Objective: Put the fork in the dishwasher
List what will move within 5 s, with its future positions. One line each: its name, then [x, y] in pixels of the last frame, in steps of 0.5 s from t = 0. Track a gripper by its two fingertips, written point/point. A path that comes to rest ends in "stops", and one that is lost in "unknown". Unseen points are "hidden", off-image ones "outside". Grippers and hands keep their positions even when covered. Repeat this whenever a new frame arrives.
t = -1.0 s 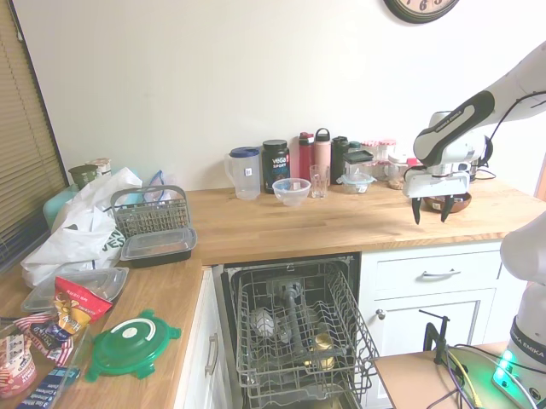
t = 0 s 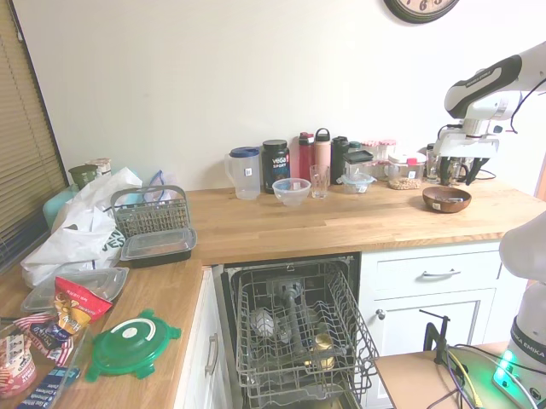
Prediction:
small metal fork: [453, 200] [453, 200] [453, 200] [453, 200] [454, 200] [457, 198] [461, 195] [464, 190] [465, 176] [428, 188] [376, 231]
gripper: [465, 185]/[443, 184] [466, 193]/[444, 191] [464, 205]/[442, 203] [461, 208]/[440, 205] [461, 204]/[442, 201] [457, 205]/[447, 203] [453, 204]/[451, 203] [462, 193]/[461, 193] [460, 181]/[459, 181] [419, 194]/[418, 194] [371, 238]/[370, 238]

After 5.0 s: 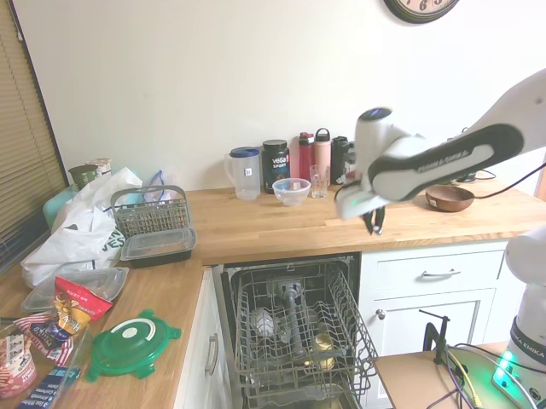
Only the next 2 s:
small metal fork: [376, 231] [364, 274] [354, 312] hidden [297, 343]
gripper: [371, 238]/[370, 238] [353, 277]/[352, 278] [366, 311]/[365, 311] [326, 335]/[325, 336] [312, 328]/[308, 331]

